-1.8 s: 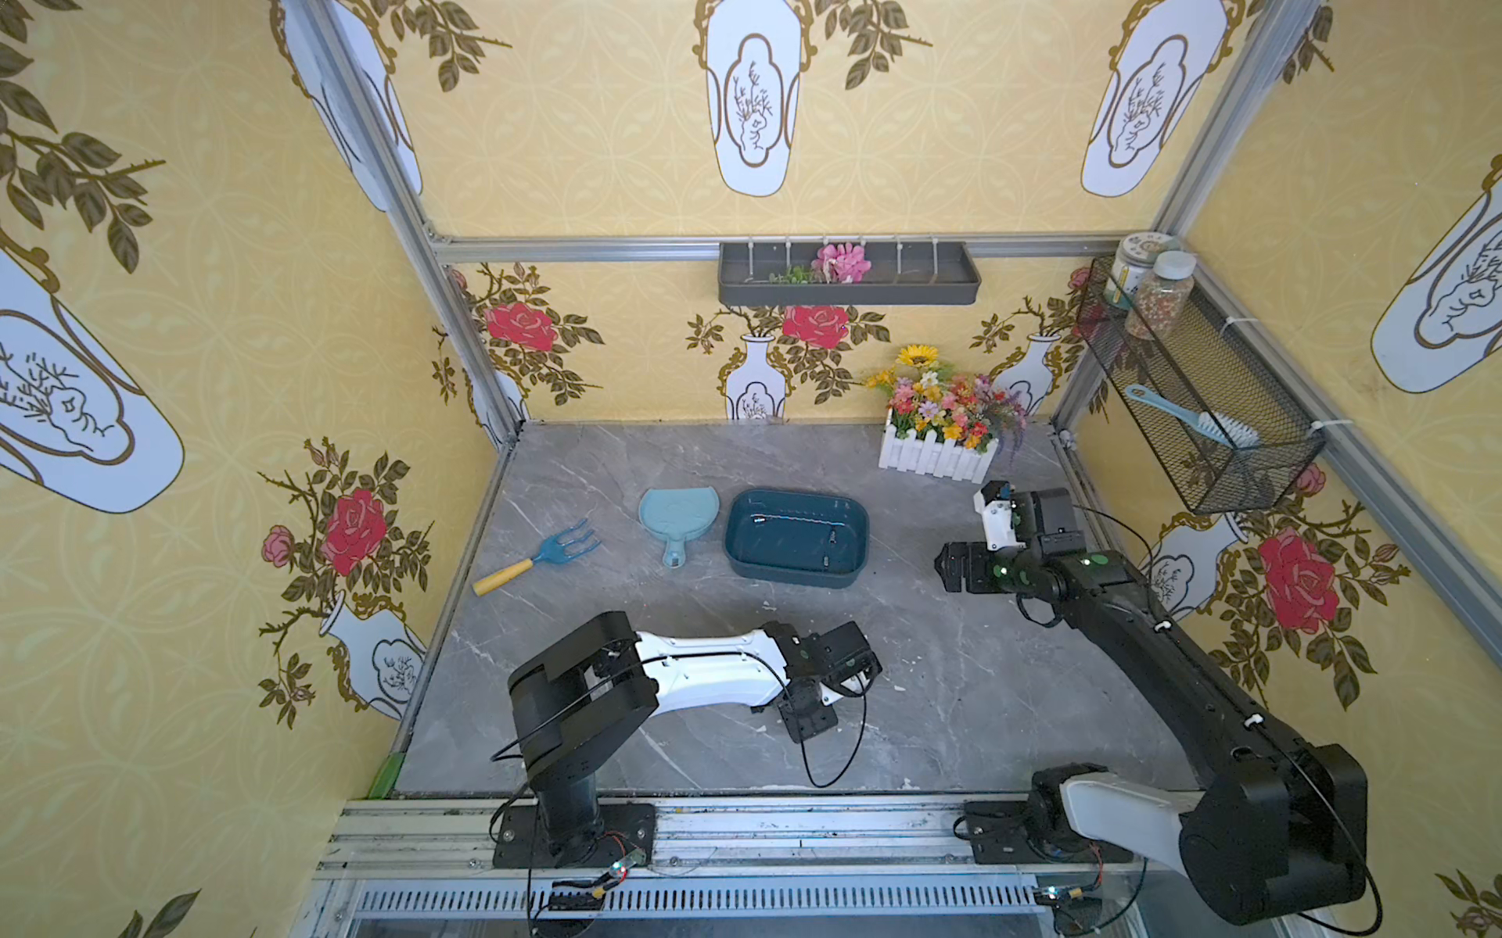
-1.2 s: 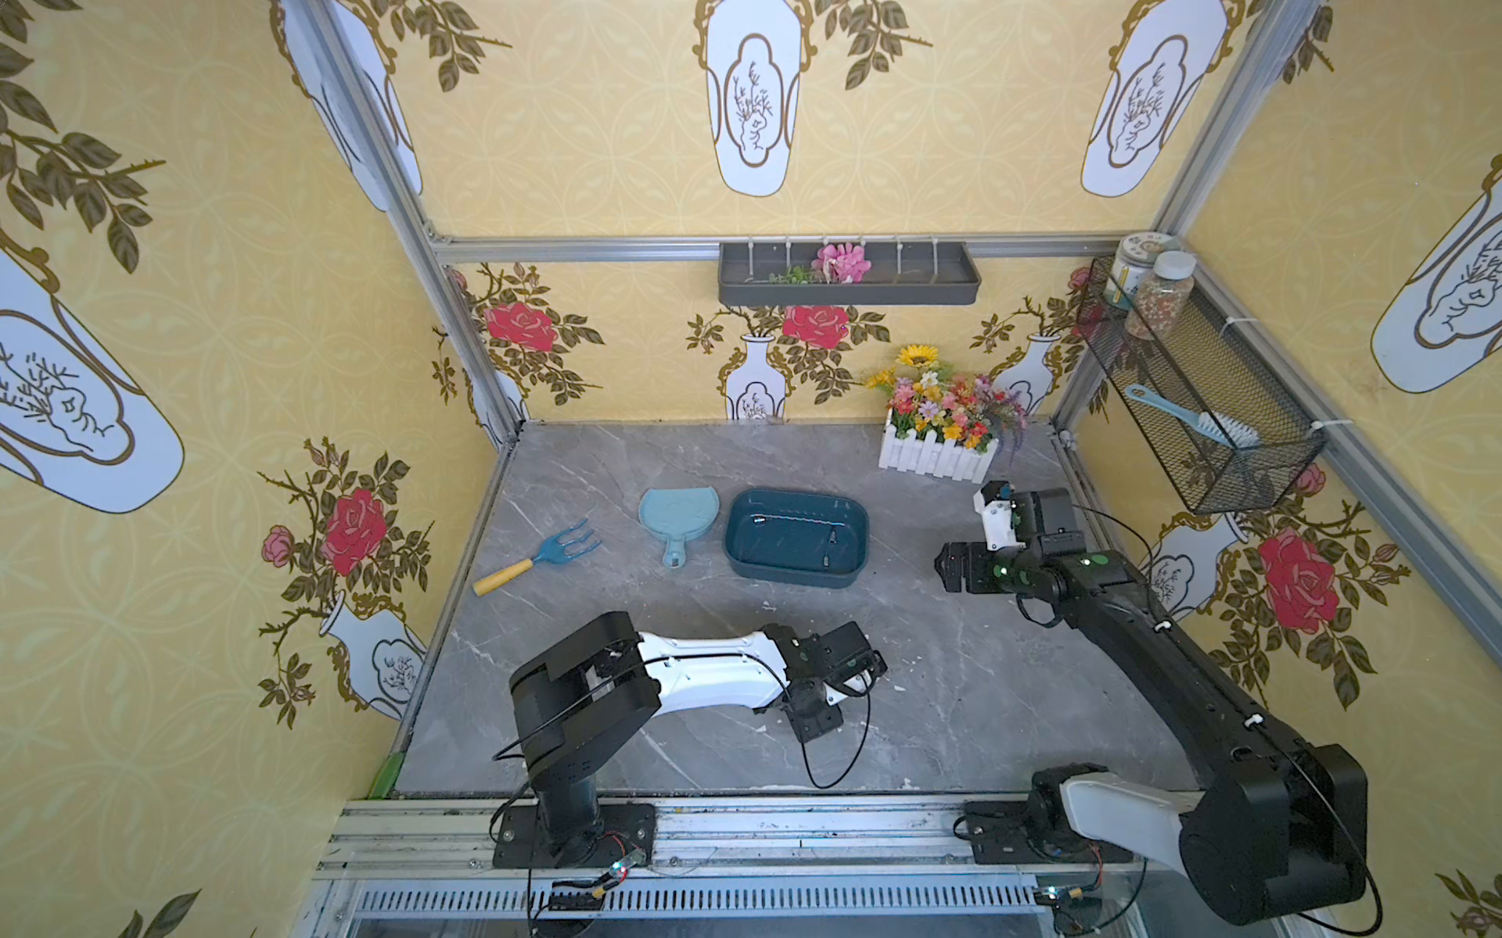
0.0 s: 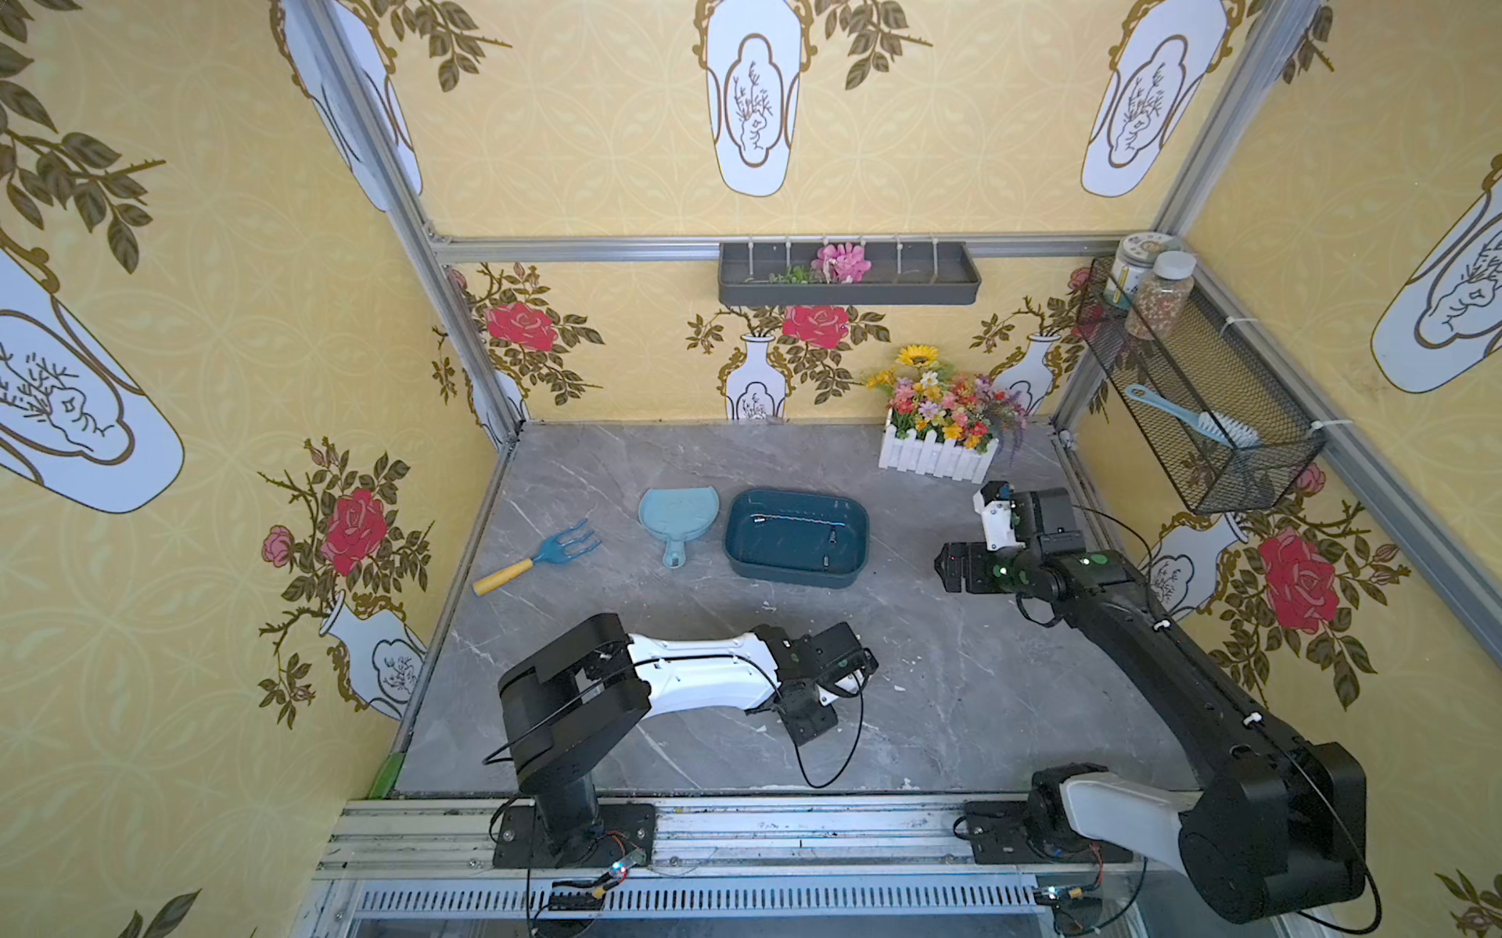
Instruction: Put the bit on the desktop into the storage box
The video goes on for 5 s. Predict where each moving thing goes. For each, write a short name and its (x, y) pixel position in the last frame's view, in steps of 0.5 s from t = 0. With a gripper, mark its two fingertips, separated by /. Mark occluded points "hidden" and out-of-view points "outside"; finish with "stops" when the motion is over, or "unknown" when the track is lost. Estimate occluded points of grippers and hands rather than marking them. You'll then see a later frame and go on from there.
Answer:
robot's left gripper: (806, 712)/(810, 720) (804, 709)/(808, 717) (815, 630)/(821, 637) (810, 540)/(817, 544) (790, 522)/(797, 525) (789, 529)/(796, 531) (784, 524)/(799, 527) (770, 523)/(794, 529) (745, 557)/(772, 560) (747, 631)/(776, 631) (758, 646)/(784, 645)

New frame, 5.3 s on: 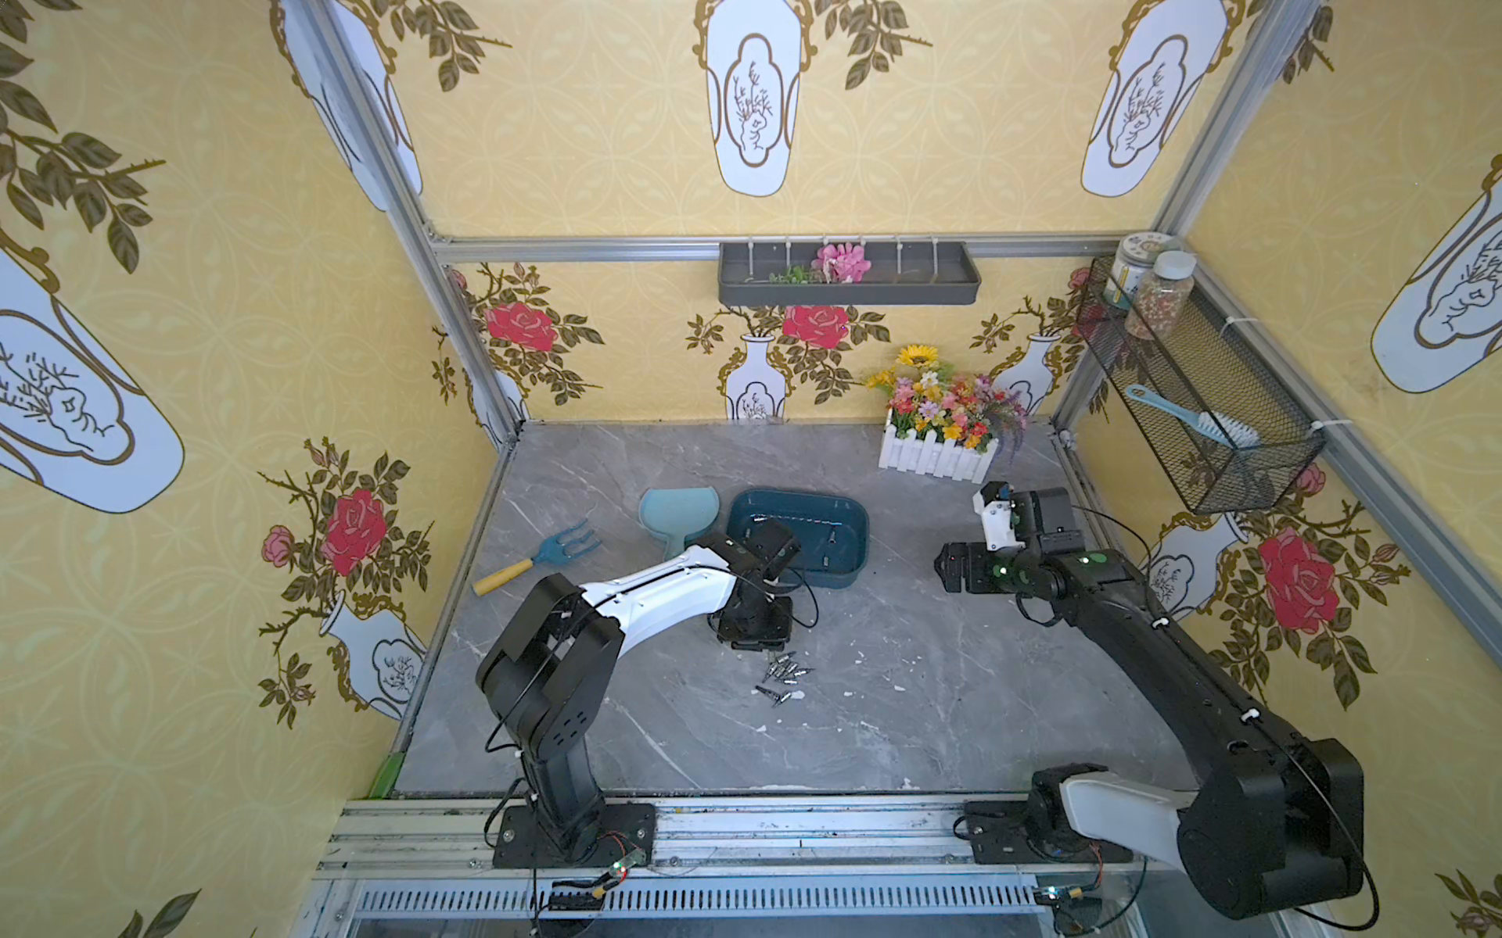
robot's left gripper: (763, 649)/(783, 649) (762, 656)/(780, 656) (764, 656)/(780, 657) (768, 659)/(781, 659) (762, 656)/(773, 657) (757, 658)/(769, 659) (759, 658)/(767, 658) (781, 606)/(789, 607) (777, 540)/(784, 541) (775, 518)/(783, 518) (777, 522)/(785, 522)

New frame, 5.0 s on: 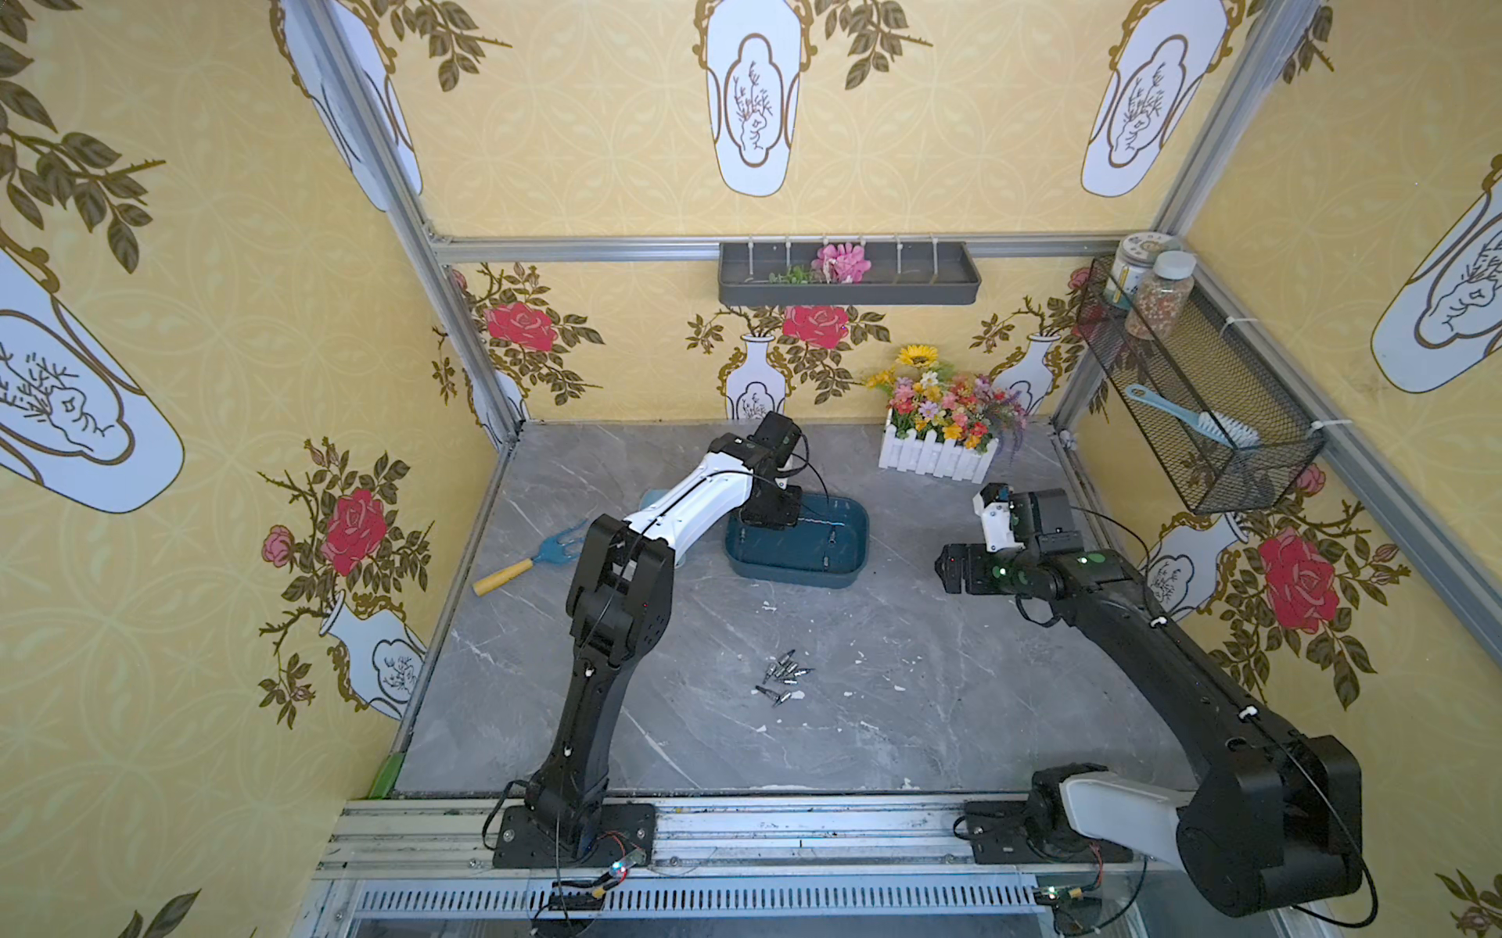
robot's left gripper: (777, 522)/(785, 522) (767, 518)/(787, 521) (747, 521)/(780, 525) (704, 533)/(754, 538) (657, 553)/(710, 547) (622, 565)/(670, 544) (610, 572)/(653, 545) stops
robot's right gripper: (937, 566)/(993, 566) (937, 566)/(993, 566) (937, 566)/(993, 566) (930, 568)/(985, 567) (859, 588)/(907, 563) (794, 645)/(825, 609) (765, 692)/(785, 661) (763, 705)/(778, 684) stops

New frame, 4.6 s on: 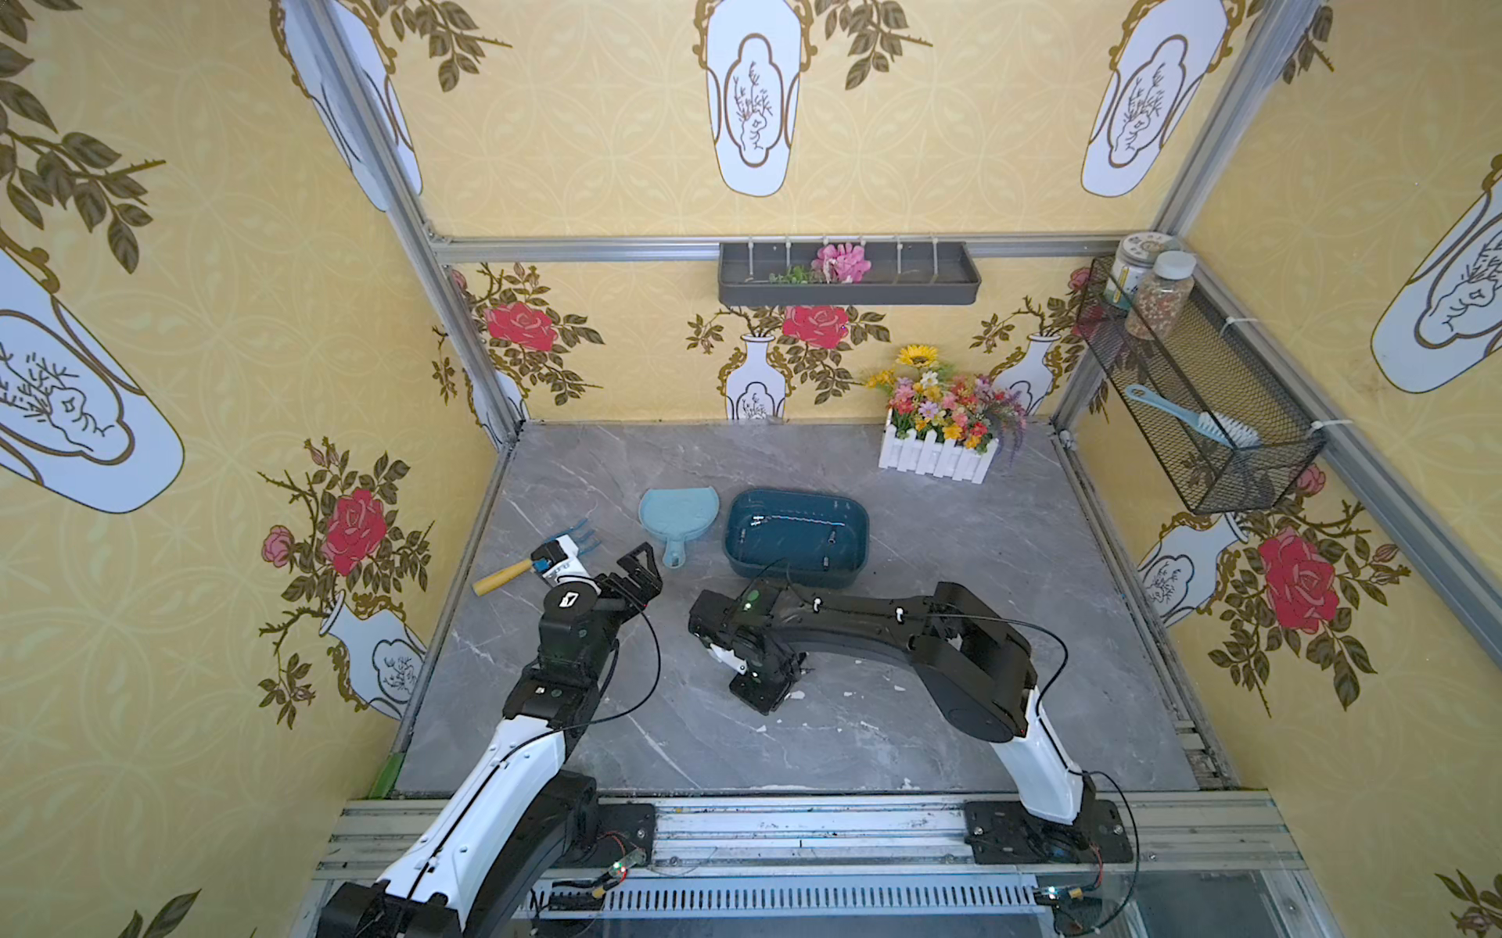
robot's right gripper: (767, 705)/(775, 692) (768, 702)/(774, 694) (763, 679)/(768, 671) (799, 594)/(806, 589) (830, 542)/(837, 538) (831, 534)/(837, 530) (829, 536)/(840, 530) (817, 546)/(845, 528) (795, 594)/(837, 561) (785, 657)/(833, 613) (778, 679)/(831, 643)

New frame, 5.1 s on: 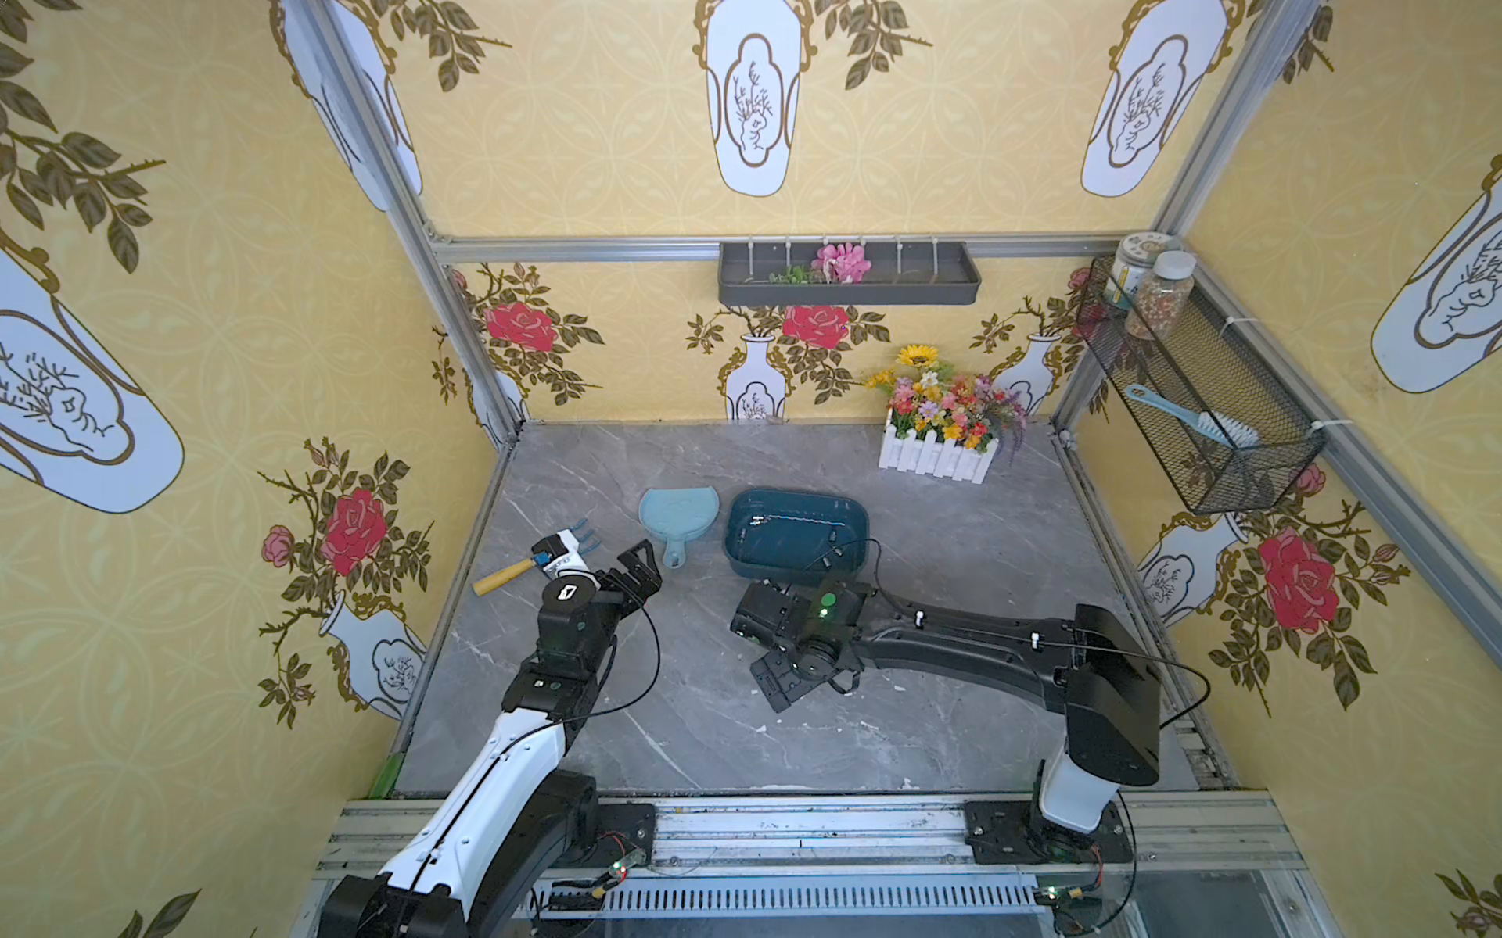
robot's right gripper: (775, 686)/(829, 651) (762, 714)/(815, 677) (763, 725)/(814, 689) (767, 718)/(806, 694) (763, 720)/(796, 700) (759, 716)/(788, 697) (761, 710)/(778, 698) (765, 706)/(772, 700) (767, 683)/(774, 678) (795, 602)/(802, 599) (831, 538)/(838, 536)

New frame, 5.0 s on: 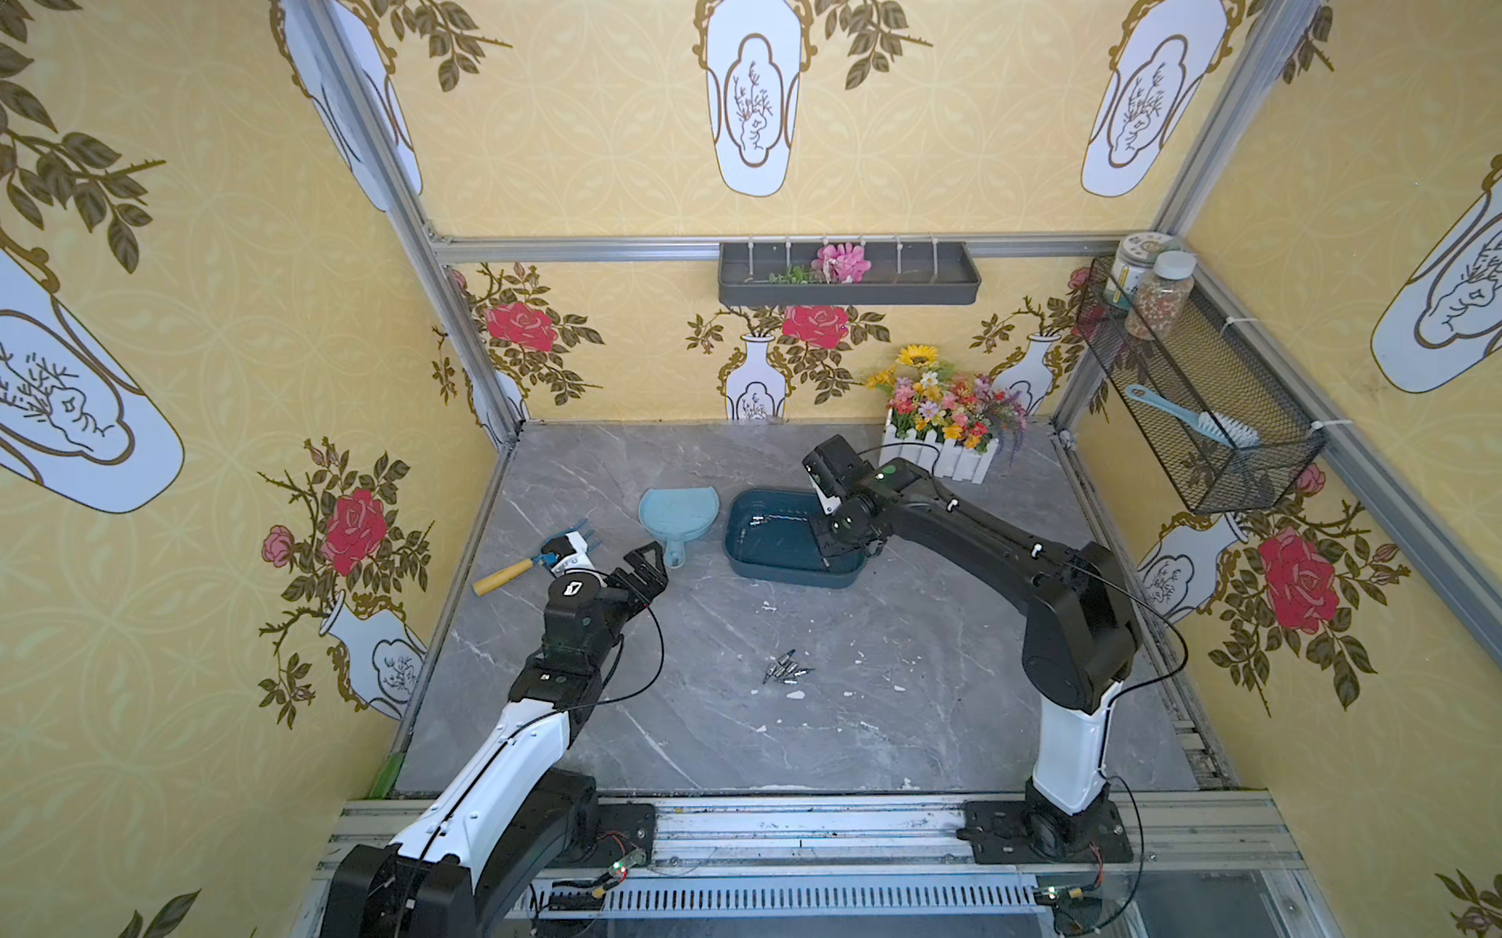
robot's left gripper: (618, 576)/(657, 545) (623, 574)/(661, 544) (625, 575)/(662, 545) (625, 575)/(662, 545) (628, 572)/(668, 545) (654, 596)/(692, 572) (699, 619)/(738, 605) (734, 645)/(763, 642) (755, 658)/(777, 659) stops
robot's right gripper: (830, 540)/(837, 538) (837, 533)/(844, 531) (834, 533)/(845, 530) (827, 528)/(863, 517) (866, 522)/(925, 512) (938, 522)/(998, 532) (968, 530)/(1021, 550) (968, 536)/(1021, 557) stops

